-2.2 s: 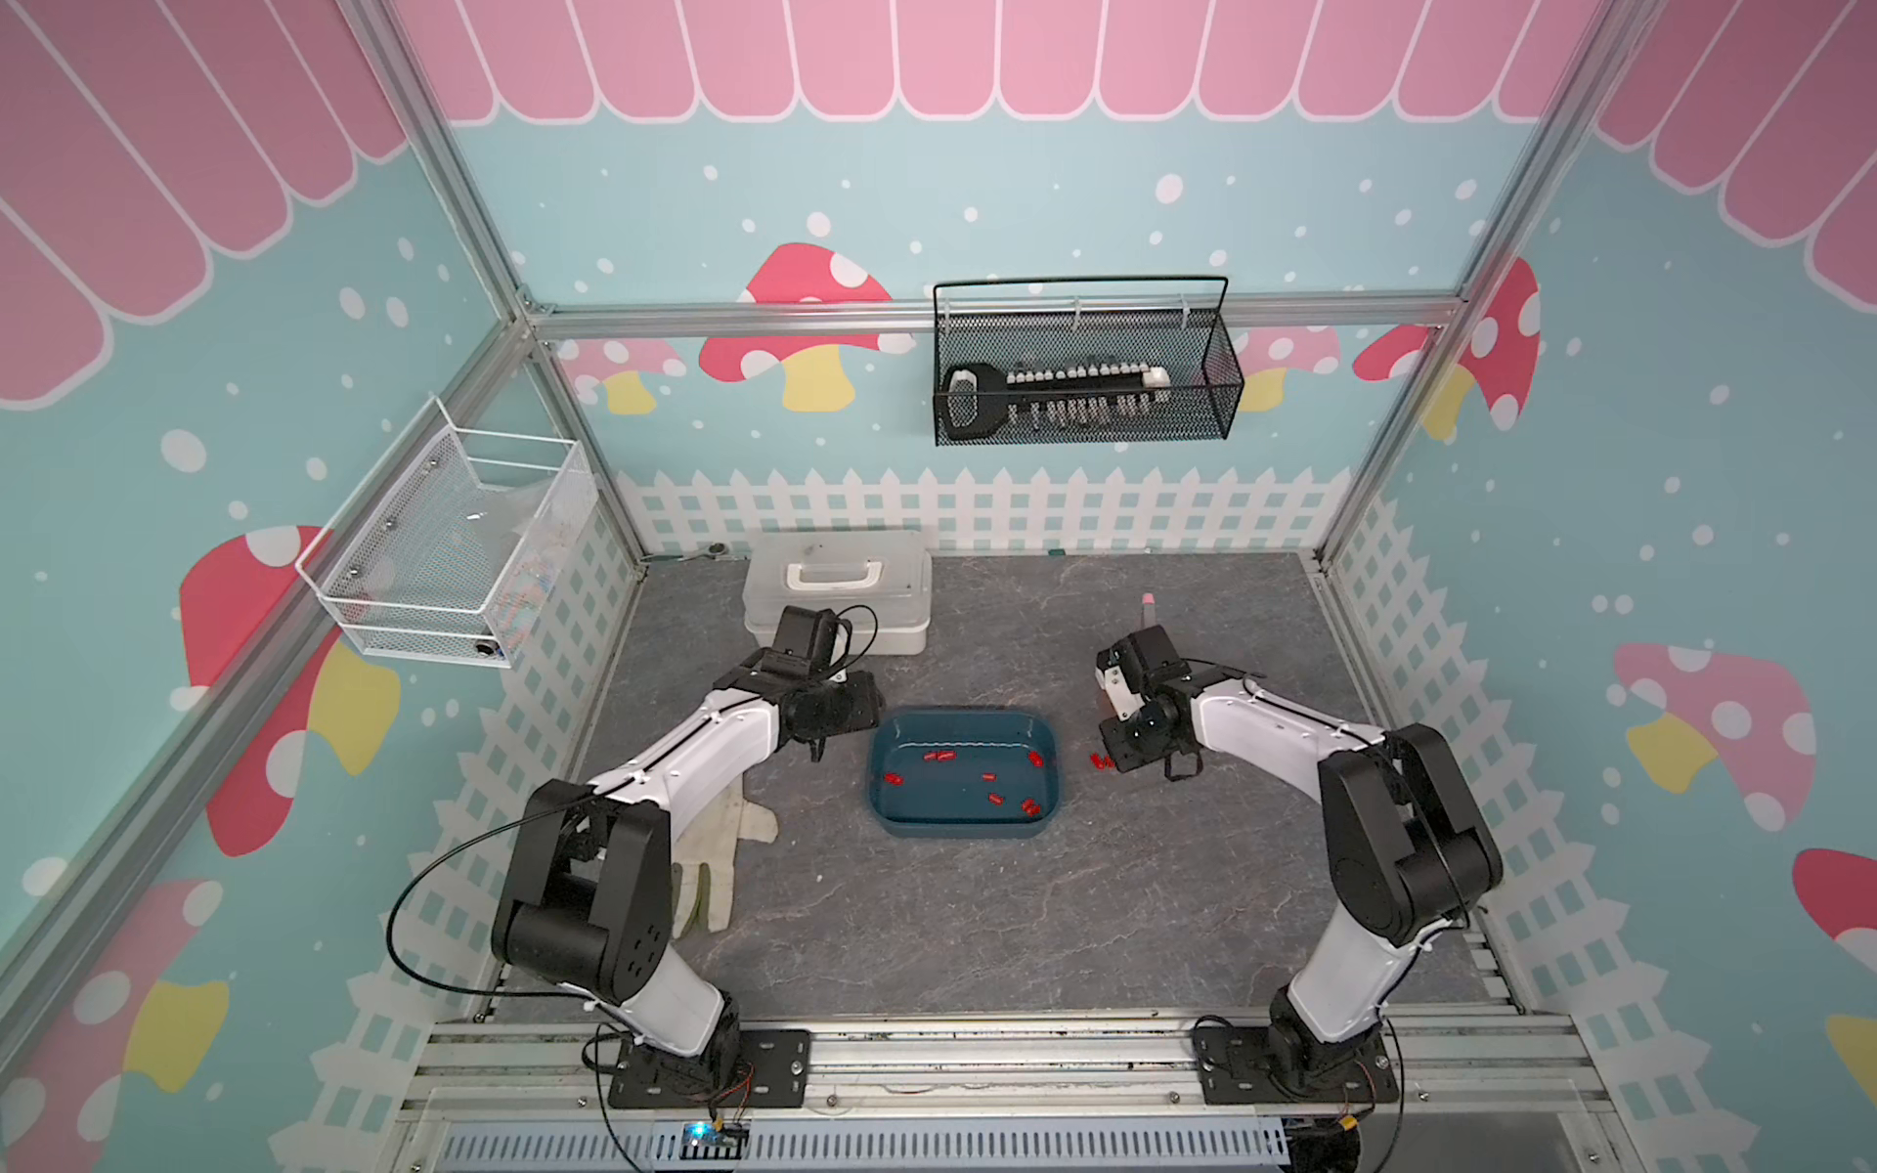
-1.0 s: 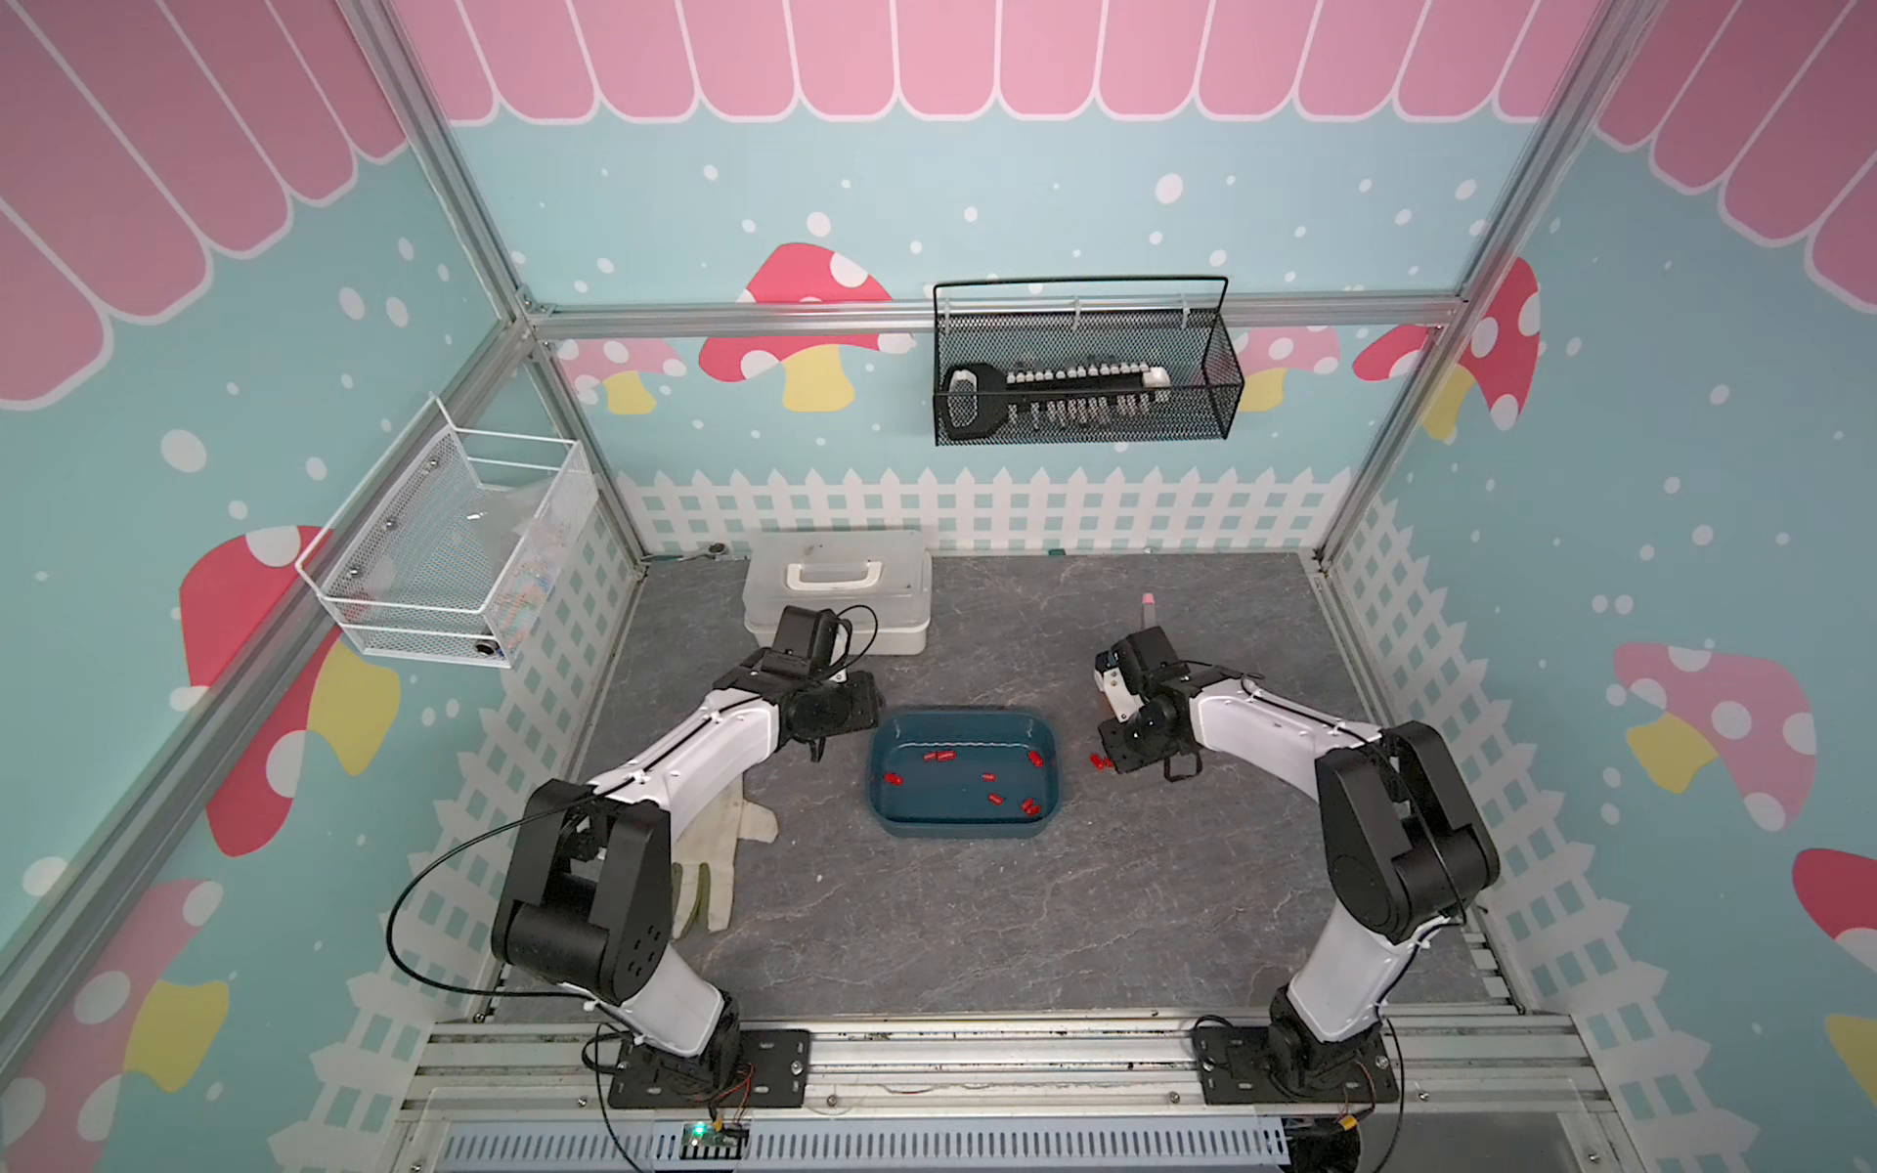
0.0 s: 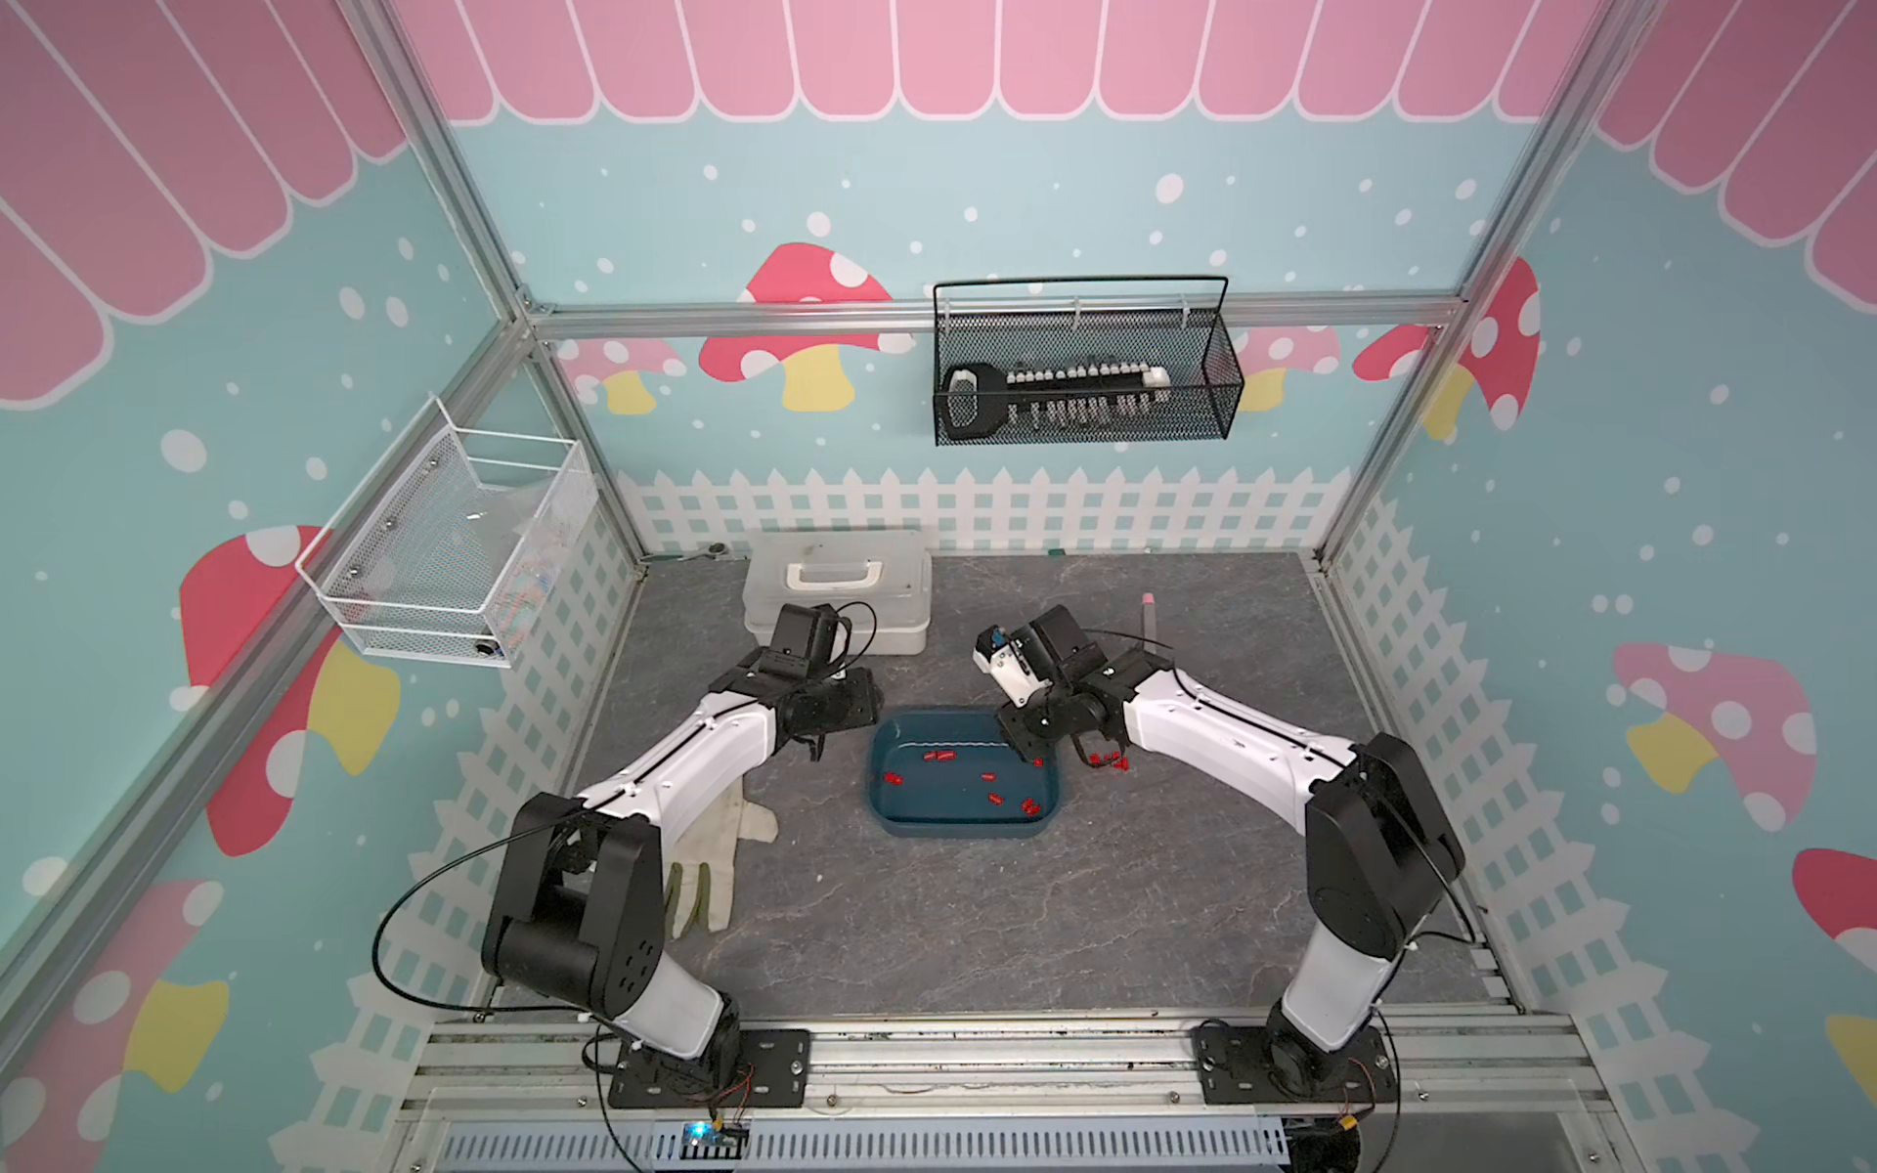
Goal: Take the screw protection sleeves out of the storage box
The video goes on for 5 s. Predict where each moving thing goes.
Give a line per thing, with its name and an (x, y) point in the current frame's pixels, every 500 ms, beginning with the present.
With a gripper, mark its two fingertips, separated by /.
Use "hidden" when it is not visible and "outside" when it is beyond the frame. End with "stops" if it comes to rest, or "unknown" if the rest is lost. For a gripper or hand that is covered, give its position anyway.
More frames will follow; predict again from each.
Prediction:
robot's right gripper: (1001, 732)/(1017, 721) (1015, 748)/(1032, 734) (1019, 758)/(1034, 742) (1022, 763)/(1037, 749) (1022, 759)/(1034, 747) (1027, 756)/(1032, 750) (1014, 760)/(1017, 757) (1020, 754)/(1034, 743) (1032, 764)/(1045, 752) (1036, 763)/(1043, 756) (1017, 762)/(1023, 757)

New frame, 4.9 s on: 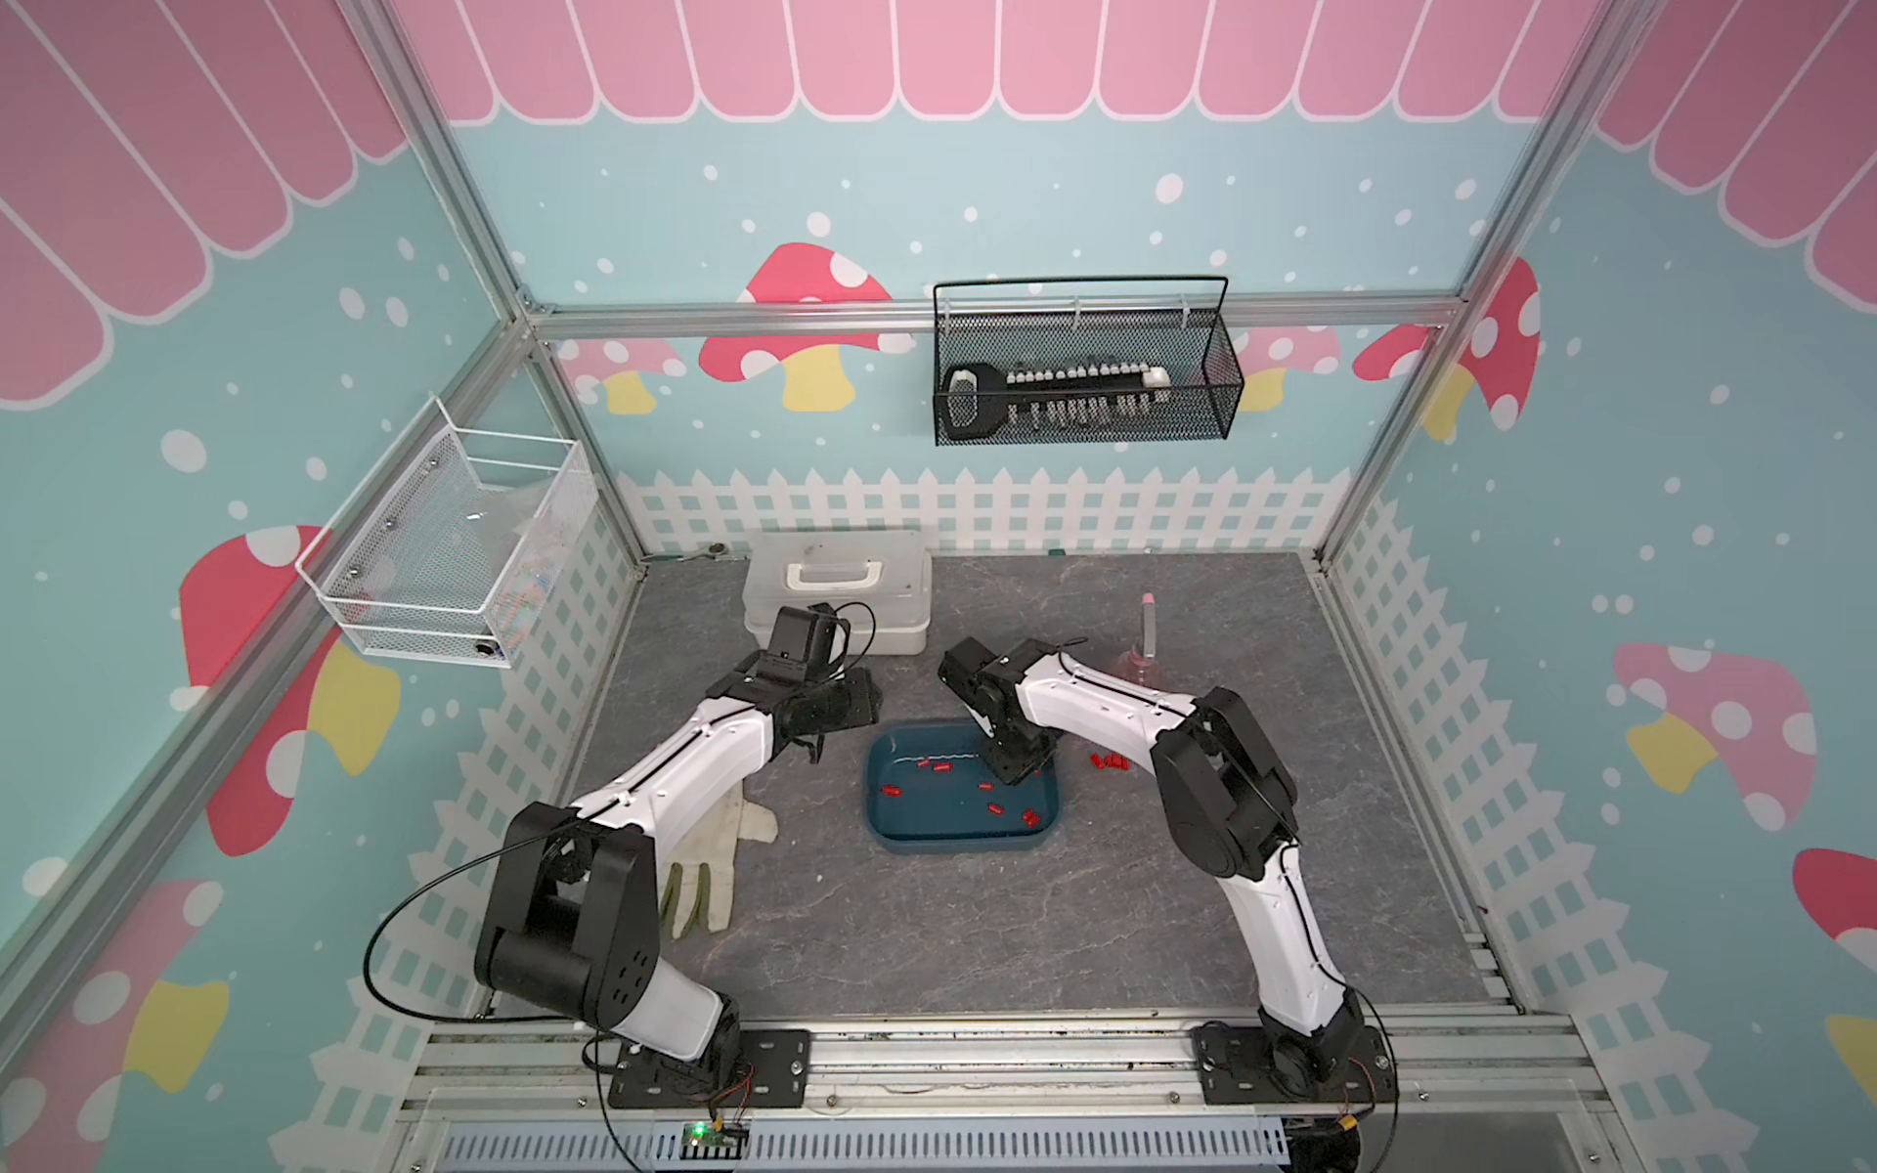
robot's left gripper: (850, 703)/(880, 697) (850, 704)/(880, 698) (850, 704)/(880, 698) (850, 704)/(880, 698) (894, 696)/(923, 697) (935, 701)/(963, 705) (935, 701)/(963, 705) (935, 702)/(963, 705) (935, 701)/(963, 705) (933, 699)/(962, 703) (878, 699)/(909, 698)
robot's right gripper: (1024, 764)/(1031, 759) (988, 736)/(994, 732) (1019, 720)/(1026, 717) (1081, 733)/(1089, 731) (1124, 766)/(1132, 764) (1134, 779)/(1142, 776) (1124, 782)/(1132, 781) (1120, 779)/(1130, 777) (1118, 775)/(1136, 771) (1108, 752)/(1129, 745) (1031, 746)/(1049, 735)

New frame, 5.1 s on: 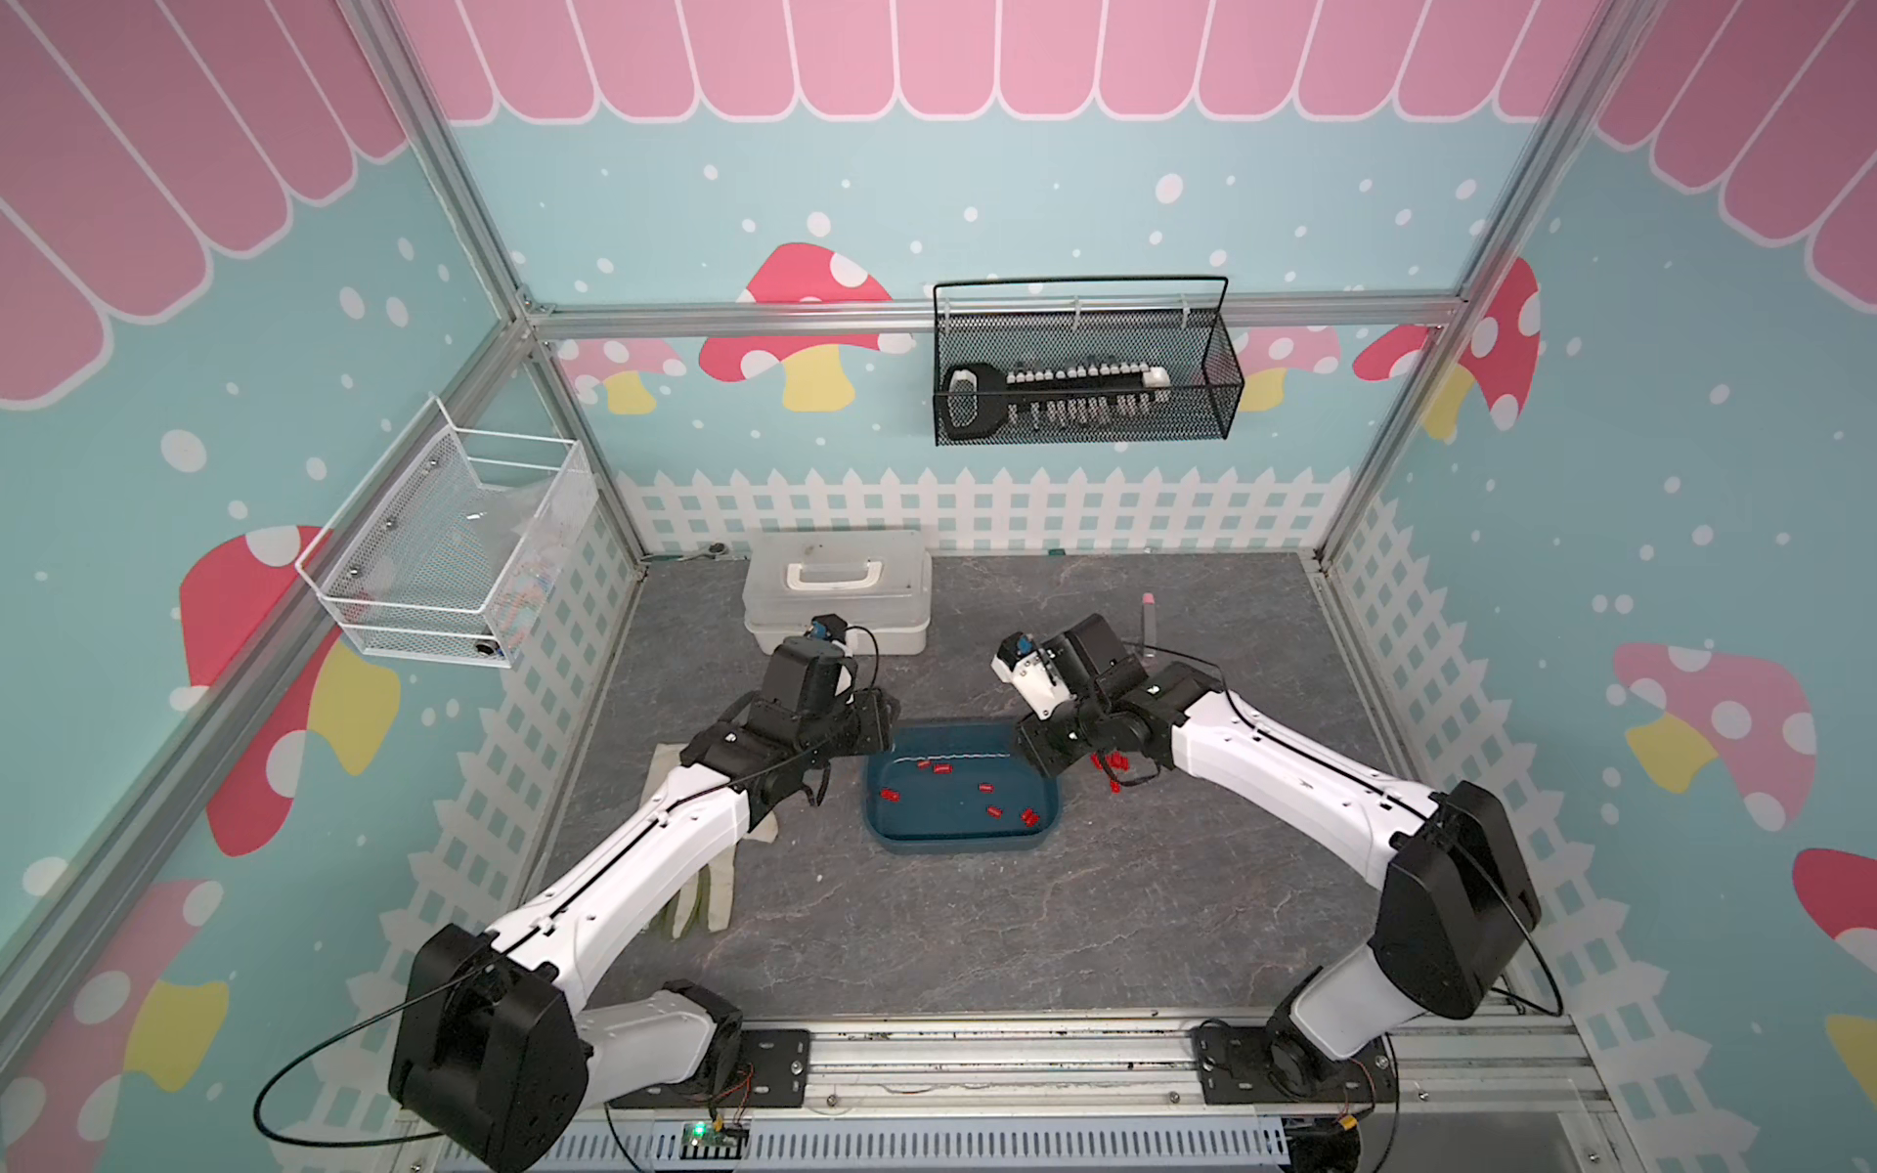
robot's left gripper: (866, 711)/(897, 709) (857, 760)/(886, 755) (830, 798)/(859, 790) (833, 806)/(863, 797) stops
robot's right gripper: (1010, 748)/(1027, 736) (964, 759)/(979, 745) (939, 774)/(949, 757) (941, 781)/(948, 762) (940, 776)/(948, 757) (942, 778)/(947, 766) (942, 777)/(945, 769) (943, 760)/(947, 752) (993, 747)/(1001, 741) (1088, 756)/(1098, 753) (1122, 784)/(1132, 782)

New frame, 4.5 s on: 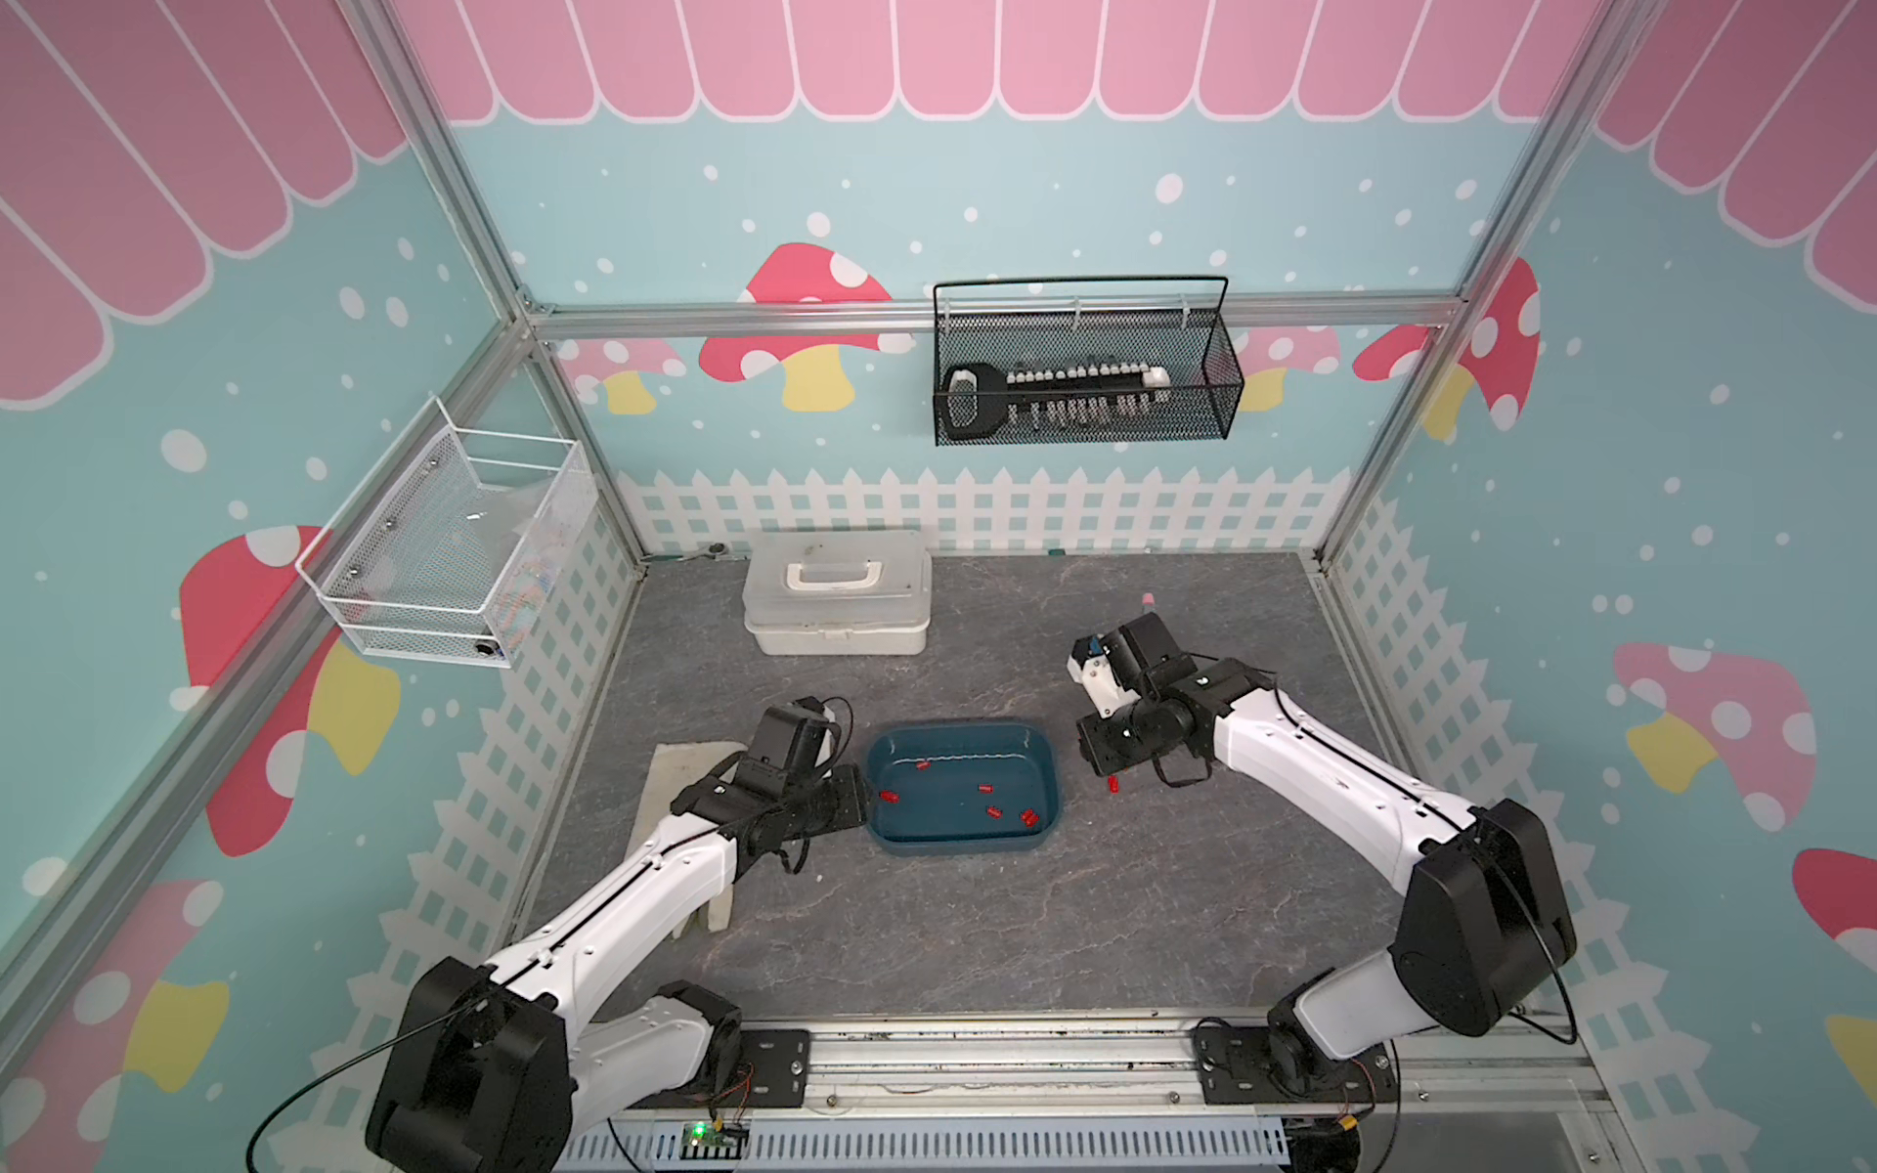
robot's left gripper: (846, 801)/(875, 794) (846, 801)/(875, 794) (846, 802)/(875, 795) (846, 803)/(875, 796) (846, 805)/(875, 798) (846, 806)/(875, 799) (844, 801)/(870, 795) (860, 777)/(888, 775) (930, 733)/(957, 741) (904, 743)/(930, 748) (814, 751)/(840, 741)
robot's right gripper: (1084, 752)/(1094, 748) (1121, 784)/(1132, 781) (1126, 796)/(1136, 793) (1124, 791)/(1134, 789) (1120, 785)/(1132, 782) (1120, 783)/(1136, 779) (1121, 747)/(1141, 741) (1104, 754)/(1123, 745) (1111, 763)/(1128, 752) (1070, 769)/(1086, 755) (950, 751)/(960, 731)

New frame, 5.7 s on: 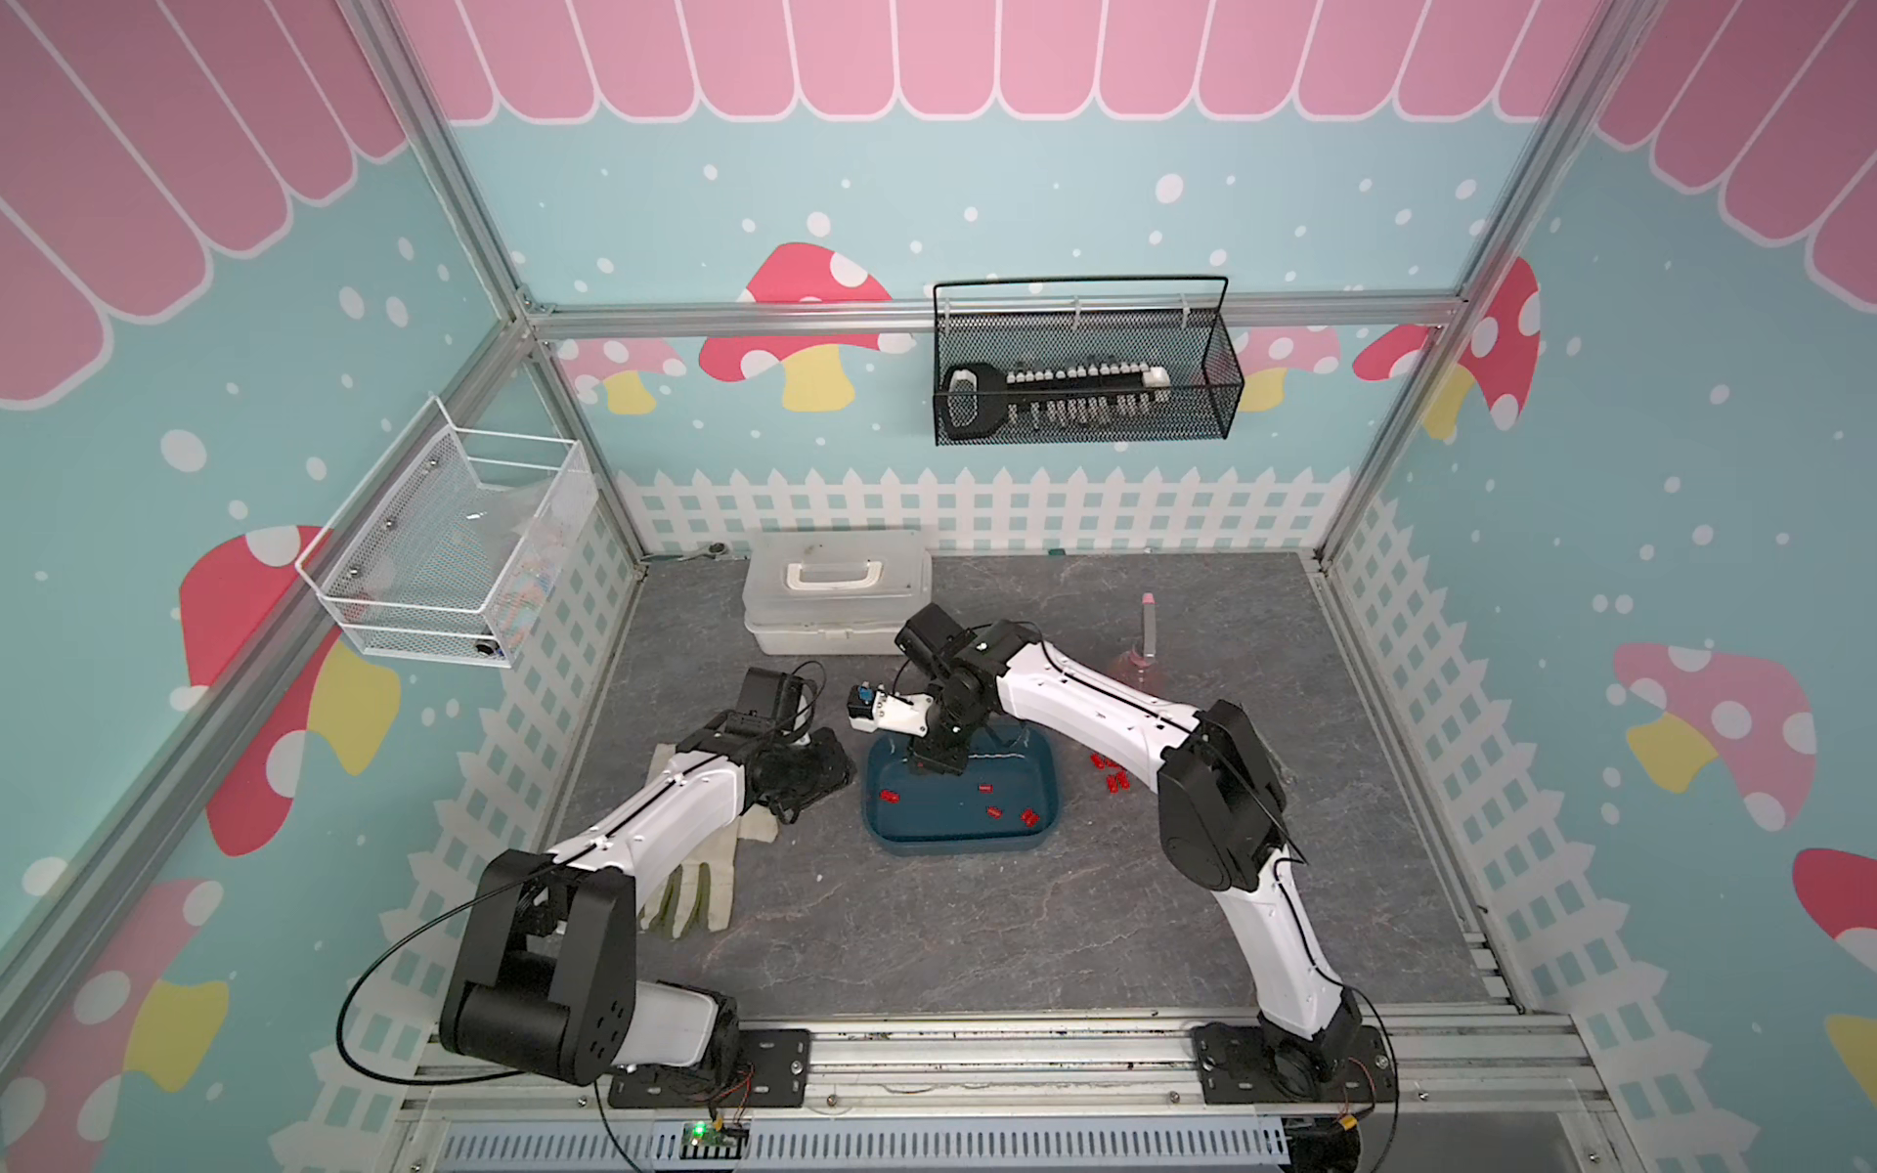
robot's right gripper: (915, 771)/(919, 755) (923, 782)/(927, 762) (914, 774)/(918, 751) (913, 771)/(917, 749) (919, 765)/(923, 744) (924, 754)/(927, 738) (927, 749)/(929, 741) (931, 745)/(934, 738) (980, 729)/(985, 723) (1084, 730)/(1090, 726) (1130, 771)/(1137, 768)

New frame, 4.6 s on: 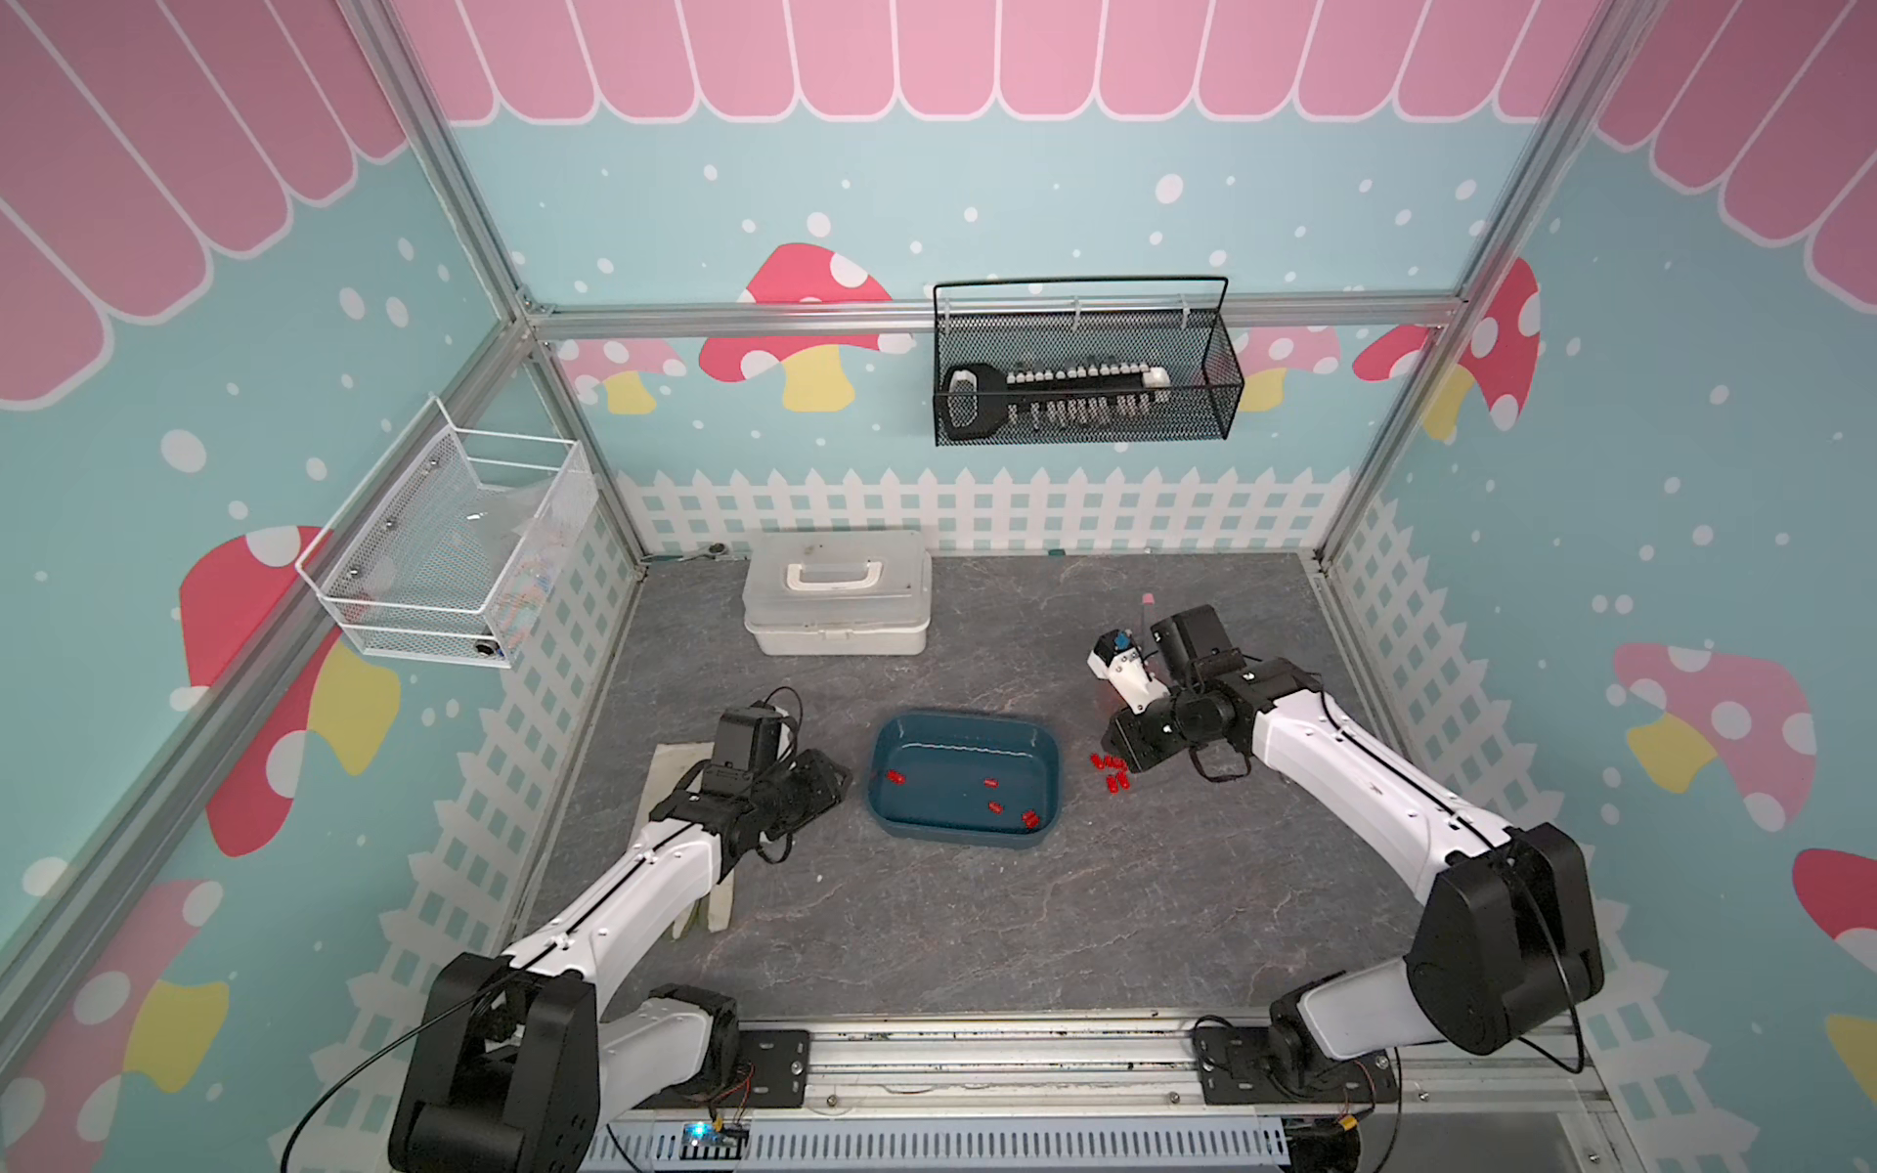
robot's right gripper: (1104, 745)/(1111, 742) (1132, 773)/(1139, 771) (1135, 772)/(1142, 770) (1131, 780)/(1139, 777) (1128, 774)/(1137, 770) (1127, 775)/(1139, 771) (1116, 748)/(1132, 741) (1032, 730)/(1045, 714) (992, 776)/(1001, 758) stops

